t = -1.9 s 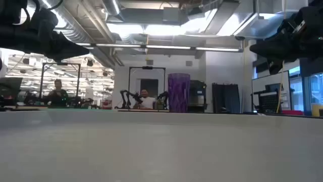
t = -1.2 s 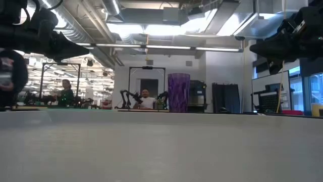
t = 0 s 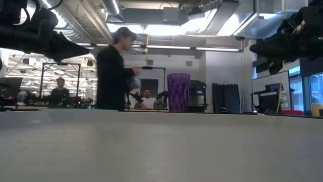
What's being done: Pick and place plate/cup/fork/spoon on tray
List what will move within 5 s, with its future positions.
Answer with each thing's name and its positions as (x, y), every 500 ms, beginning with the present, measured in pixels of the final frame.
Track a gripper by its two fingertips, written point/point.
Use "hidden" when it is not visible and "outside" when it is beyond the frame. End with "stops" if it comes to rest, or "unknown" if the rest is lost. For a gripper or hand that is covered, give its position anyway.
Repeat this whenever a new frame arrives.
robot's left gripper: (89, 52)/(89, 52) (89, 52)/(89, 52) (89, 52)/(89, 52) (87, 34)/(87, 34) (86, 21)/(86, 21) (77, 40)/(77, 40) (79, 39)/(79, 39) (77, 47)/(80, 46) (91, 67)/(94, 68) (100, 90)/(102, 92) (107, 101)/(110, 103)
robot's right gripper: (251, 50)/(250, 51) (251, 50)/(250, 51) (251, 48)/(250, 49) (249, 50)/(249, 51) (251, 43)/(250, 44) (249, 32)/(249, 33) (234, 24)/(234, 25) stops

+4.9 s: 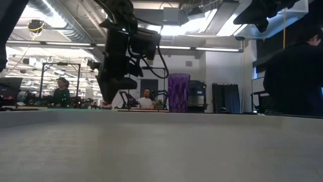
robot's left gripper: (106, 101)/(109, 103) (107, 99)/(110, 102) (98, 105)/(100, 107) (101, 108)/(103, 111) (99, 108)/(101, 111) (100, 109)/(102, 112) (99, 111)/(101, 113) (100, 111)/(102, 114) (99, 114)/(101, 117) (99, 115)/(99, 115) (96, 108)/(96, 108)

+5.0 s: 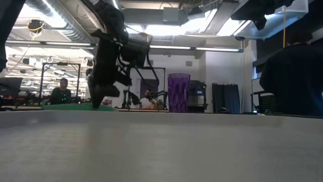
green plate: (79, 108) (90, 99) (89, 92) (115, 65) (145, 46) (174, 30) (179, 44) (185, 58) (184, 80) (186, 102) (185, 109)
robot's left gripper: (96, 108)/(96, 108) (98, 90)/(98, 90) (85, 77)/(85, 77) (102, 31)/(102, 31) outside outside (125, 2)/(125, 2) (125, 18)/(125, 18) (99, 69)/(98, 69) (80, 108)/(80, 108) (70, 109)/(48, 112)

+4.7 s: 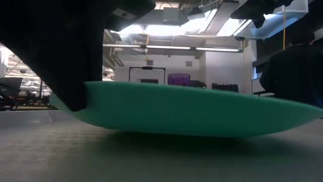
green plate: (186, 109) (185, 109) (183, 109) (183, 114) (182, 128) (182, 138) stops
robot's left gripper: (81, 107)/(73, 109) (75, 104)/(51, 106) (81, 101)/(58, 103) (83, 98)/(65, 100) (83, 90)/(54, 87) (117, 30)/(112, 25) outside (98, 20)/(98, 18) (107, 17)/(106, 16) (106, 16)/(106, 15) (109, 21)/(110, 20)
robot's right gripper: (231, 18)/(231, 19) (231, 18)/(231, 19) (231, 18)/(231, 19) (231, 18)/(231, 19) (231, 18)/(231, 19) (235, 9)/(234, 10) (242, 3)/(241, 4) (232, 28)/(231, 29) (210, 32)/(210, 32) (199, 40)/(200, 41) (184, 32)/(184, 32)

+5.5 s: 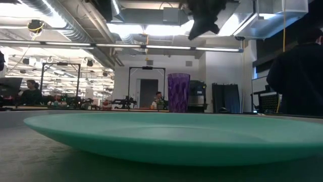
robot's right gripper: (190, 41)/(191, 42) (220, 59)/(224, 60) (237, 80)/(242, 79) (250, 96)/(255, 94) (268, 107)/(273, 105) (272, 114)/(278, 112) (271, 114)/(276, 112) (273, 117)/(278, 115) (274, 123)/(279, 120) (275, 123)/(277, 122) (269, 120)/(271, 120)

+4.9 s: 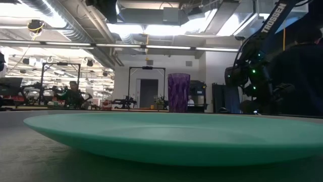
spoon with orange handle: hidden hidden hidden hidden hidden hidden hidden hidden (269, 115) (271, 112) (267, 103)
robot's right gripper: (272, 122)/(274, 121) (263, 117)/(264, 117) (261, 117)/(261, 117) (257, 119)/(261, 118) (250, 113)/(254, 112) (253, 114)/(257, 113) (258, 120)/(262, 119) (258, 122)/(260, 122) (259, 118)/(259, 118) (259, 111)/(259, 111) (255, 106)/(255, 106)

